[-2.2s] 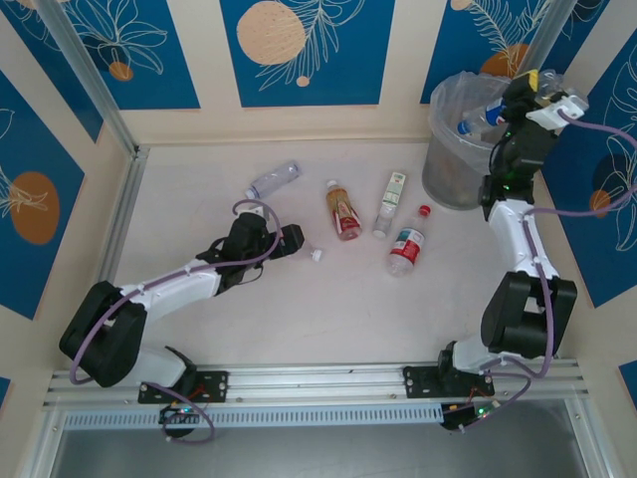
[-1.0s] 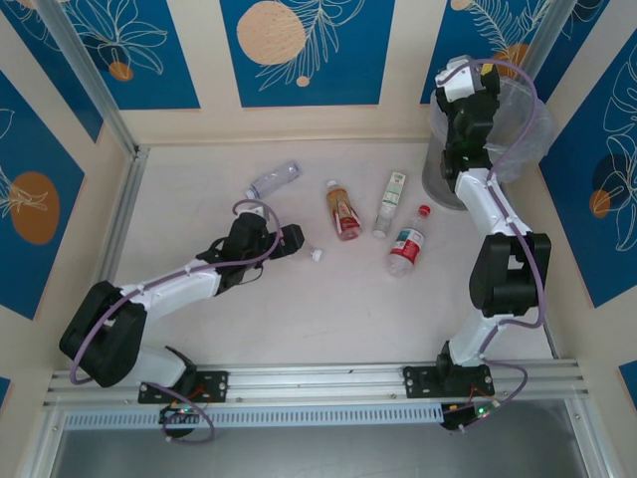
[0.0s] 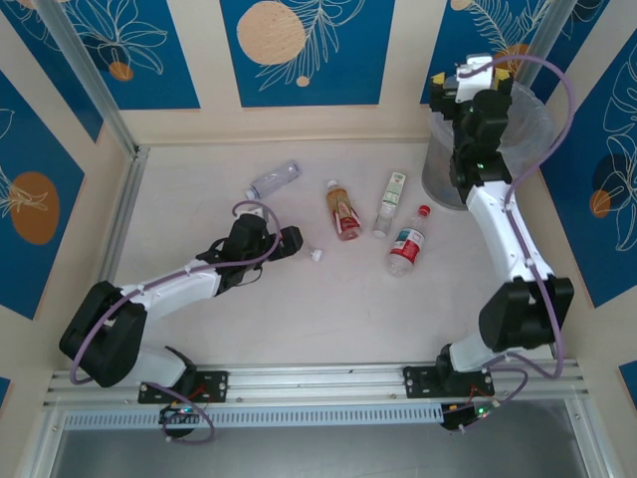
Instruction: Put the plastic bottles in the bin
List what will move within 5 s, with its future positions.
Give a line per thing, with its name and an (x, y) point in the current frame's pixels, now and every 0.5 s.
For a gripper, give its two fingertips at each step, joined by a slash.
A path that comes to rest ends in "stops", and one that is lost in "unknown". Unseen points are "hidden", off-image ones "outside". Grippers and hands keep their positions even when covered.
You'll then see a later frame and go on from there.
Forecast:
clear bottle with red label and white cap: (285, 243) (285, 243) (285, 245) (285, 246) (285, 248) (282, 252) (280, 260) (283, 260) (296, 256) (310, 260) (316, 248)
robot's left gripper: (266, 244)/(296, 235) (246, 254)/(274, 236) (239, 252)/(264, 227) (241, 241)/(263, 215) (247, 249)/(264, 229) (245, 247)/(261, 230) (247, 240)/(266, 229) (262, 231)/(281, 224) (284, 224)/(301, 217) (304, 226)/(322, 219) (309, 213)/(326, 206)
robot's right gripper: (446, 76)/(494, 72) (417, 139)/(457, 141) (401, 179)/(435, 180) (408, 185)/(444, 186) (409, 189)/(446, 190) (409, 190)/(446, 191) (404, 196)/(439, 197) (373, 222)/(401, 226) (324, 242)/(347, 249) (310, 258)/(329, 262) (307, 256)/(325, 259)

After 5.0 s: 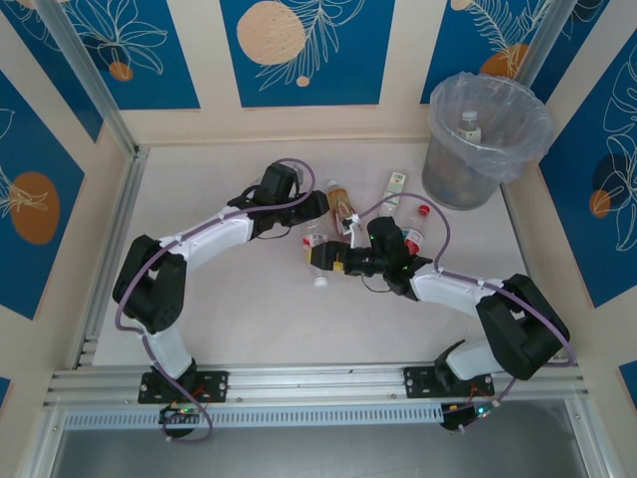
clear bottle with red label and white cap: (316, 248) (317, 247) (319, 248) (320, 248) (321, 246) (344, 212) (402, 152) (458, 102) (471, 83) (463, 79) (471, 87)
robot's left gripper: (309, 213)/(326, 206) (311, 214)/(328, 207) (308, 217)/(332, 209) (305, 217)/(332, 208) (296, 207)/(318, 194) (249, 220)/(273, 200) (234, 241)/(259, 220) (241, 237)/(267, 219) (248, 236)/(275, 219) stops
robot's right gripper: (307, 256)/(325, 260) (299, 242)/(317, 247) (305, 247)/(318, 250) (306, 245)/(319, 247) (308, 251)/(321, 253) (326, 224)/(341, 224) (391, 154)/(409, 156) (438, 108)/(461, 111) (464, 82)/(493, 80) (450, 82)/(476, 75) (455, 97)/(481, 90)

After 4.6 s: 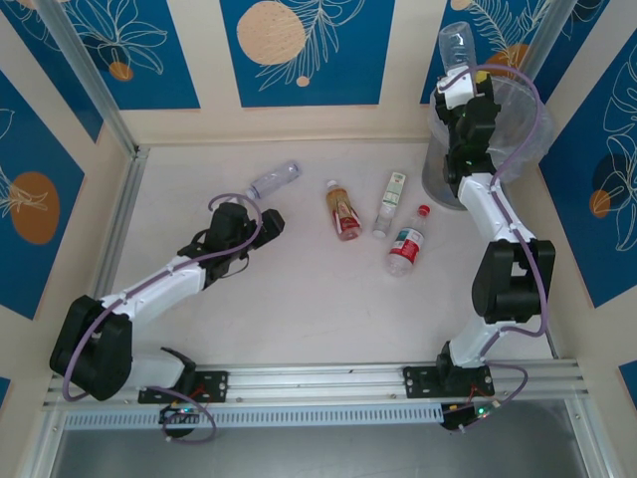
clear bottle with red label and white cap: (462, 78) (473, 90) hidden hidden hidden hidden hidden hidden hidden hidden hidden
robot's right gripper: (451, 82)/(477, 75) (461, 97)/(489, 92) (461, 107)/(499, 105) (455, 109)/(495, 109) (457, 98)/(498, 103) (430, 135)/(466, 145) (396, 188)/(429, 197) (401, 218)/(430, 228) (402, 224)/(432, 235) (402, 230)/(425, 239) (403, 228)/(423, 236)

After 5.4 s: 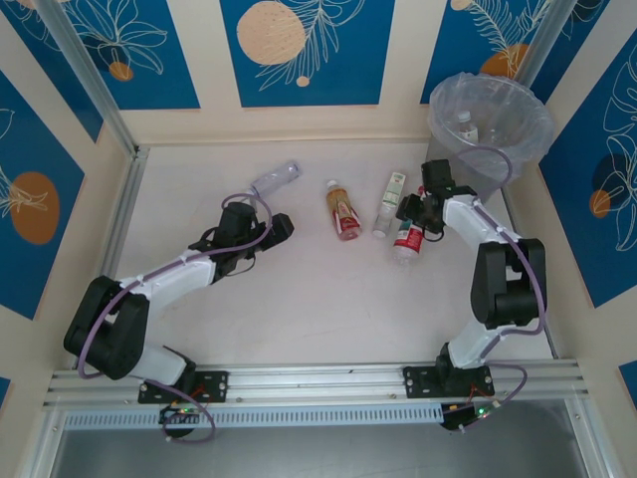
clear bottle with red label and red cap: (412, 228) (415, 211) (422, 189) (434, 161) (457, 129) (471, 108) (489, 93) (489, 89) (493, 91) (495, 98) (489, 109)
robot's left gripper: (261, 239)/(287, 225) (261, 239)/(288, 225) (261, 239)/(288, 225) (263, 240)/(289, 226) (266, 238)/(293, 224) (272, 236)/(299, 222) (279, 235)/(306, 221) (285, 236)/(311, 223) (290, 237)/(317, 223) stops
robot's right gripper: (404, 215)/(424, 222) (408, 196)/(427, 203) (408, 174)/(428, 178) (423, 145)/(442, 150) (453, 107)/(468, 118) (473, 87)/(483, 103) (498, 70)/(505, 90) (490, 69)/(501, 86) (498, 70)/(511, 87) (495, 67)/(523, 88) (495, 77)/(524, 102)

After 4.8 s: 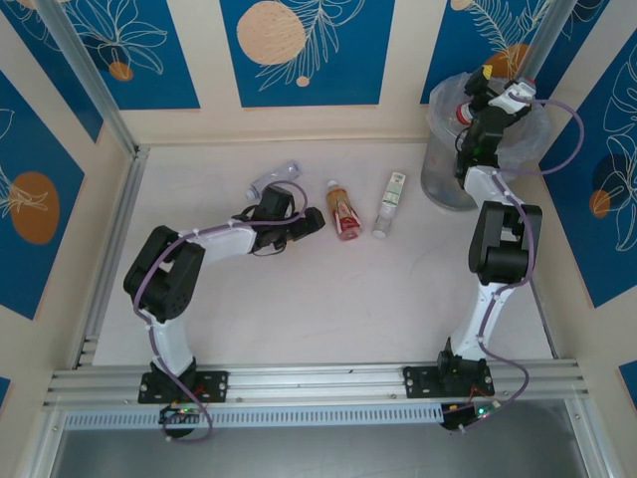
clear bottle with red label and red cap: (489, 106) (490, 113) (492, 120) (493, 128) (490, 135) (486, 145) (483, 157) stops
robot's left gripper: (294, 237)/(321, 224) (291, 241)/(317, 228) (286, 243)/(313, 231) (284, 243)/(311, 232) (284, 243)/(311, 232) (284, 242)/(311, 232) (289, 236)/(317, 228) (295, 239)/(324, 232) (286, 239)/(316, 229) (283, 242)/(313, 231) (275, 249)/(304, 235)
robot's right gripper: (491, 68)/(521, 90) (501, 81)/(527, 109) (506, 93)/(532, 124) (495, 101)/(524, 129) (494, 91)/(520, 118) (493, 87)/(522, 112) (447, 138)/(476, 157) (396, 192)/(426, 205) (373, 211)/(403, 219) (352, 215)/(383, 222) (326, 217)/(356, 215)

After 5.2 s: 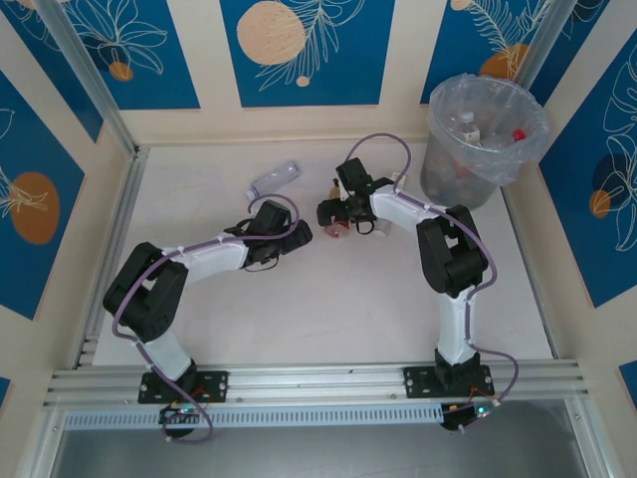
bottle with gold and red label: (338, 208) (334, 208) (334, 210) (343, 207) (357, 200) (376, 177) (412, 152) (456, 128) (488, 107) (513, 92) (506, 106)
robot's left gripper: (275, 249)/(304, 234) (275, 249)/(303, 235) (273, 250)/(301, 235) (273, 250)/(301, 235) (277, 246)/(306, 233) (284, 224)/(312, 219) stops
robot's right gripper: (325, 218)/(356, 214) (320, 212)/(350, 212) (326, 220)/(348, 219) (336, 216)/(356, 216) (347, 210)/(368, 211) (364, 190)/(386, 191) (396, 163)/(418, 166) (437, 134)/(457, 143) (467, 106)/(483, 119) (495, 92)/(510, 108) (496, 91)/(521, 108)

